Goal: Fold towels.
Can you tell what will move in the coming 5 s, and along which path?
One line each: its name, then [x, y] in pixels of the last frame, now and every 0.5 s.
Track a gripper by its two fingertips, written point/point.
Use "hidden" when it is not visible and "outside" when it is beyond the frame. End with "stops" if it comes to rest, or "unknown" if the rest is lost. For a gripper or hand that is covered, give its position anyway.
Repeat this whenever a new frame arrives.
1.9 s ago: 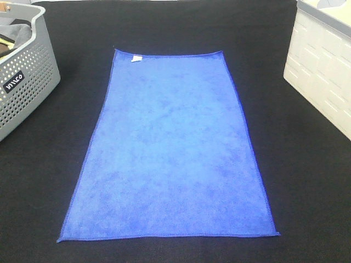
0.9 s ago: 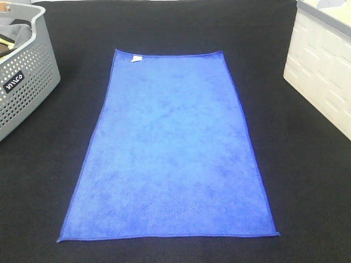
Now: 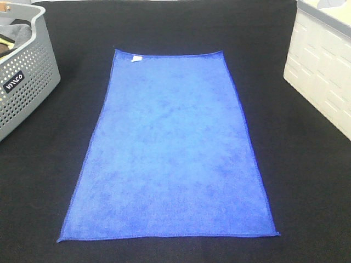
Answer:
blue towel: [169, 153] [169, 153] [169, 153] [169, 153] [169, 153] [169, 153] [169, 153] [169, 153] [168, 153] [168, 153] [167, 163]
left gripper: outside outside outside outside outside [50, 181]/[19, 195] [71, 191]/[43, 207] [84, 198]/[65, 211] [87, 203]/[81, 209] [79, 203]/[76, 208] [65, 213]/[62, 219]
right gripper: outside outside outside outside [321, 162]/[348, 180] [282, 174]/[330, 192] [261, 183]/[301, 200] [243, 200]/[271, 211] [240, 205]/[247, 210] [245, 205]/[249, 209] [254, 220]/[258, 225]

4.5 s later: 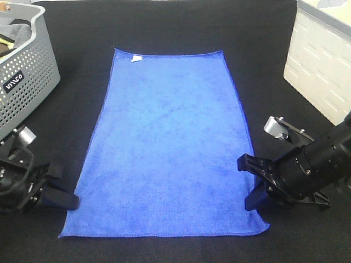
blue towel: [168, 153] [167, 163] [167, 173] [166, 147] [166, 121] [168, 104] [171, 98] stops
left gripper: [78, 203]/[76, 208] [64, 214]/[61, 219] [49, 225]/[47, 231] [67, 163]/[64, 168] [87, 100]/[84, 103] [106, 63]/[103, 65] [121, 56]/[117, 58] [124, 51]/[114, 53] [114, 73]/[94, 79] [103, 100]/[74, 109] [109, 107]/[80, 118]
right gripper: [246, 205]/[250, 209] [255, 221]/[258, 226] [264, 238]/[267, 244] [245, 169]/[249, 174] [227, 104]/[231, 107] [219, 68]/[223, 70] [220, 65]/[226, 67] [213, 68]/[237, 70] [221, 84]/[246, 89] [229, 100]/[252, 108] [230, 105]/[252, 114]

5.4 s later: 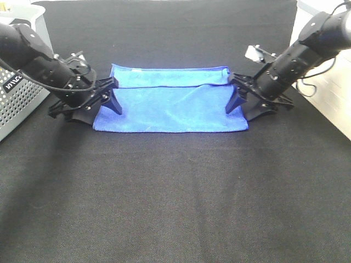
blue towel: [171, 101] [170, 105] [166, 128] [163, 144] [164, 138] [166, 124] [165, 125] [165, 126] [165, 127] [159, 126] [136, 118]
left gripper: [121, 113]/[92, 124] [110, 124]/[101, 126] [87, 154]/[84, 155] [73, 168]/[69, 170] [79, 146]/[75, 147] [92, 112]/[89, 114] [102, 114]/[83, 118] [111, 118]/[76, 124] [112, 121]/[82, 129] [96, 120]/[90, 120] [78, 86]/[73, 87]
right gripper: [227, 112]/[248, 121] [229, 123]/[239, 124] [243, 149]/[247, 149] [253, 163]/[257, 164] [249, 145]/[253, 145] [240, 111]/[244, 111] [230, 111]/[249, 116] [220, 114]/[256, 124] [219, 111]/[256, 122] stops

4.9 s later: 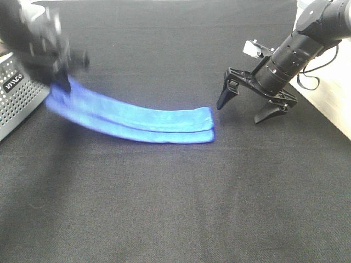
blue towel: [133, 119] [154, 112] [171, 122] [172, 123] stops
left gripper: [70, 90]/[66, 91] [129, 64]/[122, 65] [199, 98]/[180, 101] [185, 67]/[155, 81] [115, 33]/[85, 47] [105, 35]/[76, 46] [99, 34]/[68, 44] [84, 30]/[50, 36] outside outside outside
right gripper: [218, 108]/[256, 122] [218, 106]/[257, 120] [229, 82]/[270, 95] [209, 77]/[249, 93] [148, 79]/[184, 99] [167, 94]/[197, 115] [184, 97]/[216, 116] [218, 87]/[259, 97] [243, 67]/[291, 74] outside outside

